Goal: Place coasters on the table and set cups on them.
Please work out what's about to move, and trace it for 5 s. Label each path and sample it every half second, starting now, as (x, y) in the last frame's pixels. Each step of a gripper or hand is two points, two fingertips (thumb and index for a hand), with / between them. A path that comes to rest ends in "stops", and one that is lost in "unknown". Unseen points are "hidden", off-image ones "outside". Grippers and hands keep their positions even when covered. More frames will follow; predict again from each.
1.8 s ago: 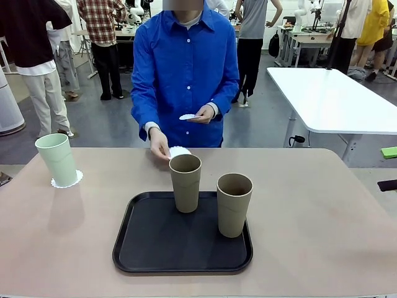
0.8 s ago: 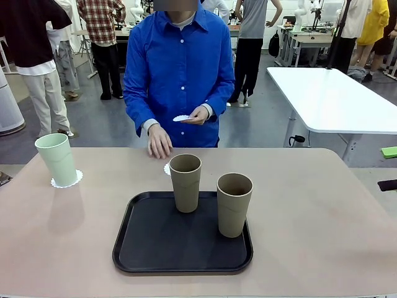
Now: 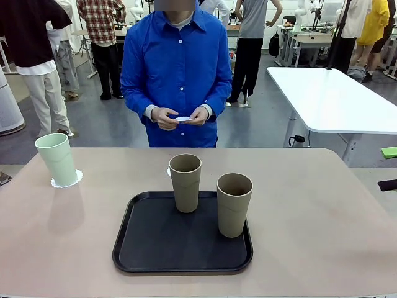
hand on the left: (177, 114)/(178, 123) (174, 118)/(174, 124) (173, 118)/(173, 125) (177, 119)/(177, 125) (180, 120)/(180, 125) stops
hand on the right: (190, 117)/(182, 123) (186, 118)/(179, 123) (183, 119)/(178, 124) (188, 120)/(182, 124) (190, 120)/(186, 125) (190, 121)/(187, 126) (190, 121)/(188, 127) (189, 121)/(187, 127) (190, 121)/(188, 127) stops
robot's left gripper: outside outside outside outside/(7, 123) (77, 154)/(79, 143) (108, 178)/(107, 162) (107, 175)/(106, 159) (125, 164)/(123, 146) (144, 160)/(144, 141) (138, 180)/(142, 163) (140, 181)/(144, 165)

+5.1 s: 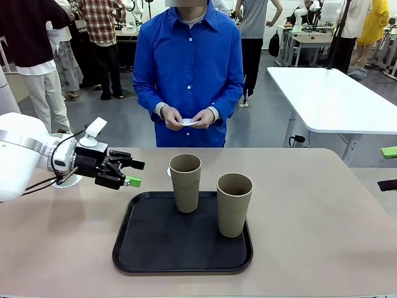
robot's left gripper: (141, 183)/(145, 166) (154, 192)/(162, 173) (160, 191)/(168, 175) (164, 195)/(173, 179) (170, 198)/(179, 181) (172, 196)/(180, 178) (174, 193)/(182, 175) (179, 194)/(188, 176) (185, 196)/(193, 178) (186, 195)/(194, 177) (188, 199)/(196, 182)

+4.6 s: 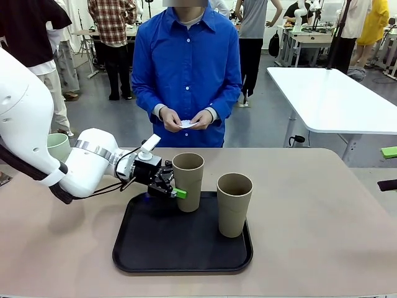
brown cup: (188, 181) (188, 182) (190, 176) (189, 151) (185, 134) (183, 120) (181, 118) (180, 126) (183, 133) (185, 137) (186, 141)
robot's left gripper: (187, 196)/(195, 178) (193, 197)/(197, 186) (191, 197)/(198, 183) (189, 154)/(195, 142) (186, 142)/(193, 132) (183, 130)/(187, 120) (184, 129)/(189, 120) (181, 137)/(187, 126) (183, 147)/(191, 136) (184, 150)/(192, 139) (183, 155)/(192, 145)

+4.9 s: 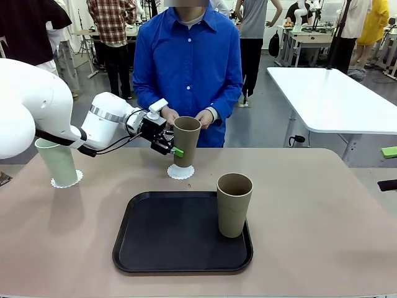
brown cup: (185, 141) (187, 142) (184, 144) (183, 146) (183, 147) (183, 149) stops
robot's left gripper: (183, 155)/(192, 144) (185, 155)/(194, 145) (181, 157)/(190, 148) (179, 158)/(189, 149) (181, 160)/(191, 150) (180, 162)/(190, 152) (179, 163)/(190, 153) (178, 164)/(190, 153) (177, 165)/(189, 153) (175, 163)/(187, 152) (171, 166)/(183, 154)

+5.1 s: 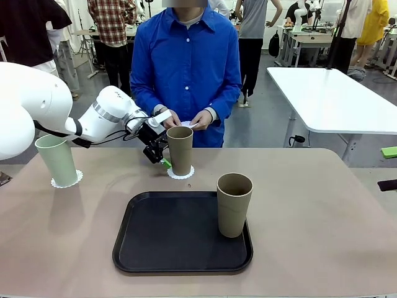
robot's left gripper: (169, 167)/(182, 155) (161, 161)/(173, 148) (149, 147)/(154, 132) (135, 143)/(133, 133) (134, 134)/(128, 125) (135, 135)/(129, 126) (107, 154)/(90, 144) (75, 183)/(53, 174) (76, 163)/(65, 165) (5, 137)/(18, 157) outside

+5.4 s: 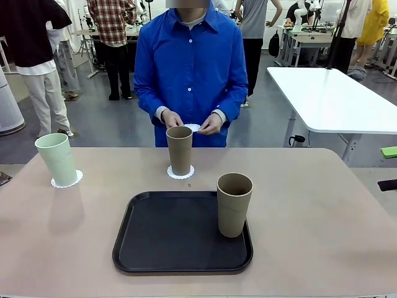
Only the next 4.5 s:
white paper coaster: (192, 128) (231, 147) (269, 165) (308, 184) stops
hand on the left: (183, 125)/(179, 130) (187, 124)/(185, 129) (191, 122)/(192, 129) (195, 121)/(198, 129) (187, 122)/(188, 131) (180, 124)/(177, 134) (170, 137)/(166, 145) (157, 147)/(152, 153) stops
hand on the right: (200, 129)/(199, 132) (217, 132)/(218, 136) (234, 136)/(238, 139) (251, 139)/(257, 142) (219, 133)/(226, 140) (188, 127)/(196, 137) (192, 138)/(198, 145) (216, 148)/(219, 153) (225, 149)/(228, 155) (226, 149)/(229, 155)
robot's right gripper: (380, 185)/(384, 154) (380, 185)/(384, 154) (380, 185)/(384, 154) (380, 185)/(384, 154) (379, 184)/(378, 156) (359, 148)/(343, 143) (339, 159)/(330, 171) (335, 160)/(327, 172) (306, 144)/(307, 156) (284, 161)/(299, 177)

